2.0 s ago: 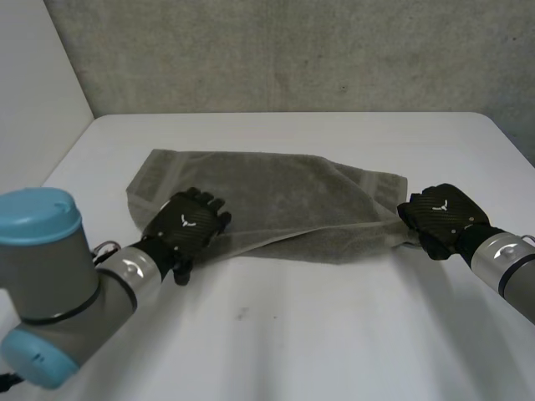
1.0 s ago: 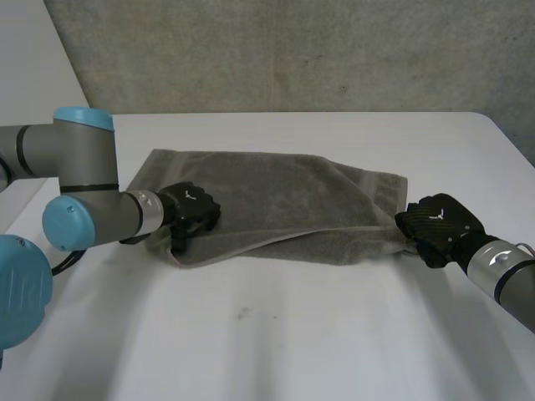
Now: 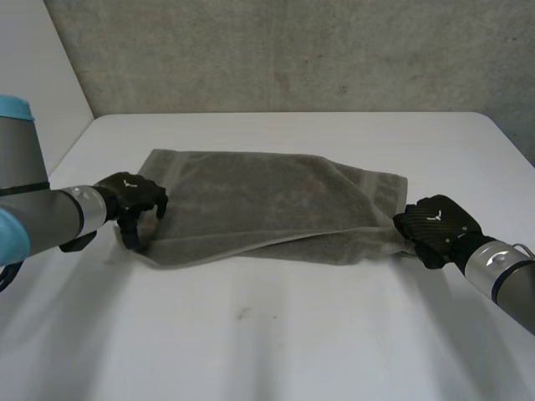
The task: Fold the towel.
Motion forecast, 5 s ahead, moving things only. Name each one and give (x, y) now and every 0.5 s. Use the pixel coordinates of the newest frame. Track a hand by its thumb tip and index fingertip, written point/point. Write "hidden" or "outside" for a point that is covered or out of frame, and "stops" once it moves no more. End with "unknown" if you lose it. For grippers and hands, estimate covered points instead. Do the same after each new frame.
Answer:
grey towel: (262, 209) (263, 209) (265, 212) (273, 226) (280, 241) (279, 243) (283, 52) (285, 175) (294, 202) (304, 228) (313, 228)
left robot hand: (132, 246)/(160, 216) (134, 266)/(166, 235) (127, 267)/(150, 248) (124, 259)/(145, 242) (121, 250)/(141, 235) (144, 210)/(158, 196) outside (168, 206)/(179, 193) (161, 215)/(173, 202) (153, 225)/(168, 210) (166, 196)/(178, 184)
right robot hand: (420, 255)/(403, 233) (420, 257)/(402, 235) (423, 257)/(406, 235) (443, 254)/(424, 235) (462, 252)/(443, 234) (445, 227)/(425, 210) outside (408, 209)/(392, 185) (443, 224)/(425, 200) (479, 239)/(458, 215) (476, 217)/(460, 192)

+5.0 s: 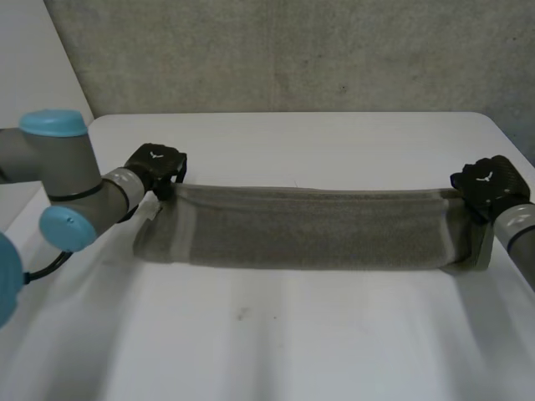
grey towel: (313, 228) (312, 226) (310, 228) (354, 233) (397, 238) (359, 237) (320, 236) (320, 236) (303, 233) (293, 232) (289, 235)
left robot hand: (166, 196)/(178, 184) (178, 188)/(191, 175) (186, 199)/(217, 143) (186, 209)/(216, 149) (186, 219)/(215, 155) (189, 221)/(218, 155) (191, 223)/(222, 156) (221, 232)/(255, 162) (206, 233)/(240, 159) (219, 219)/(247, 143) (253, 223)/(272, 153)
right robot hand: (476, 217)/(460, 192) (465, 213)/(446, 183) (485, 212)/(466, 144) outside outside outside (308, 220)/(272, 149) (391, 261)/(373, 225) (305, 267)/(285, 241) (285, 248)/(263, 198) (325, 236)/(307, 169)

